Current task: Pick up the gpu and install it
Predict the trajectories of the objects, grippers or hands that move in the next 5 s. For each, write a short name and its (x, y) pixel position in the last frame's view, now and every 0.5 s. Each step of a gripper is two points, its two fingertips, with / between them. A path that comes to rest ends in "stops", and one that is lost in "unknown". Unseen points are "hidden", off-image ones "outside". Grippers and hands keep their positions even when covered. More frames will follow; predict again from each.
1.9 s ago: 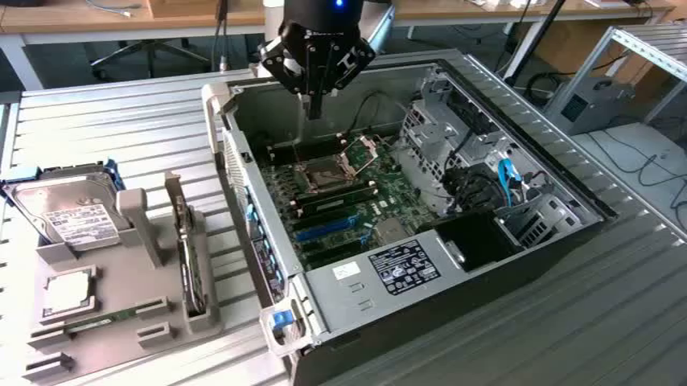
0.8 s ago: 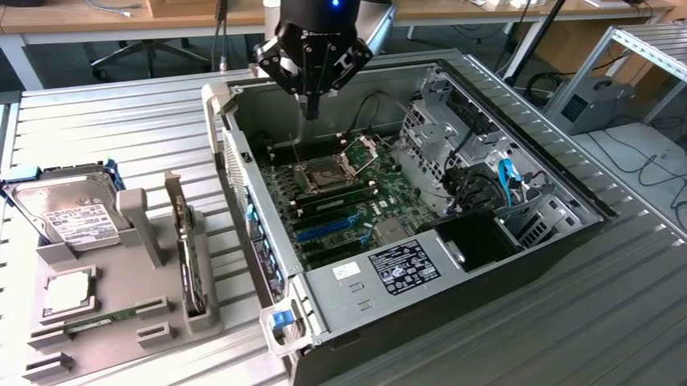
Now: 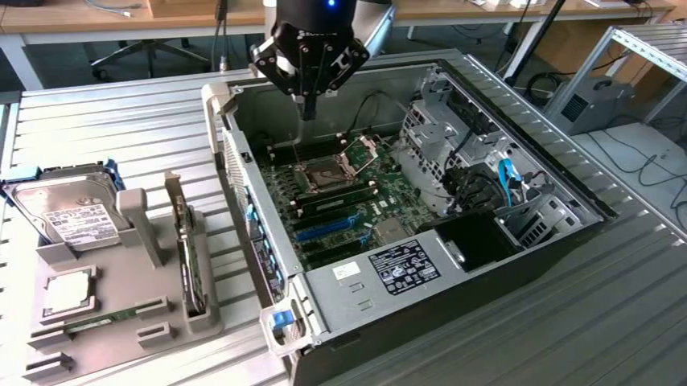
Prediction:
gripper: (308, 115)/(307, 115) (307, 115)/(306, 115) (304, 115)/(303, 116) (297, 117)/(297, 117) (294, 117)/(293, 117) (293, 117)/(292, 117) stops

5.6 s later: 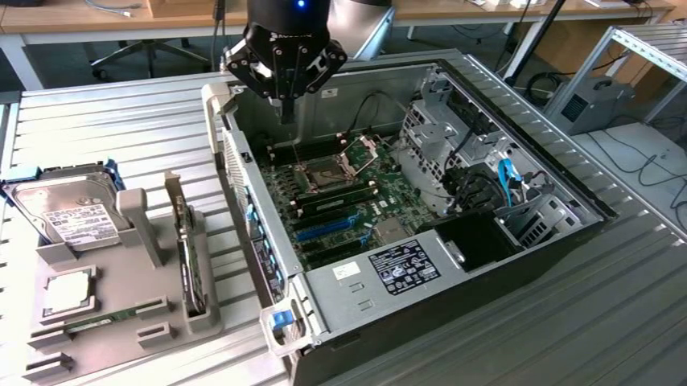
gripper: (287, 118)/(286, 119) (286, 119)/(285, 119) (285, 119)/(284, 119) (284, 119)/(283, 119) (281, 119)/(281, 119) (280, 120)/(279, 120) (279, 120)/(278, 120) (277, 120)/(277, 120) stops

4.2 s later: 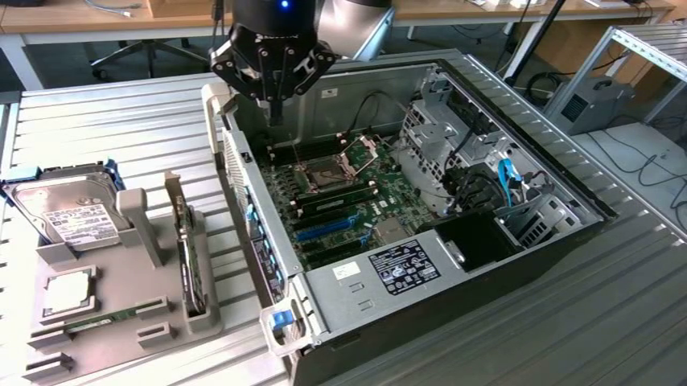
gripper: (276, 120)/(275, 120) (274, 121)/(274, 121) (273, 121)/(272, 121) (271, 121)/(271, 121) (270, 121)/(269, 121) (268, 122)/(268, 122) (266, 122)/(266, 122) (265, 122)/(264, 122) stops

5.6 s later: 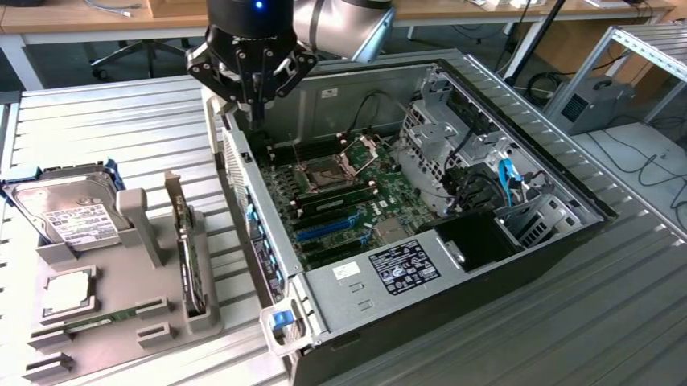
gripper: (258, 123)/(258, 124) (256, 124)/(256, 124) (255, 124)/(254, 124) (253, 124)/(253, 124) (251, 125)/(251, 125) (250, 125)/(249, 125) (248, 125)/(248, 125) (246, 126)/(246, 126) stops

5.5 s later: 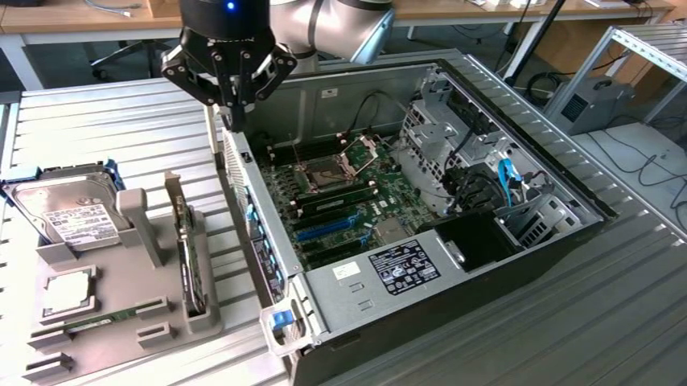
gripper: (240, 127)/(239, 127) (238, 127)/(237, 127) (236, 127)/(235, 127) (234, 128)/(234, 128) (232, 128)/(232, 128) (231, 128)/(230, 128) (229, 129)/(229, 129) stops

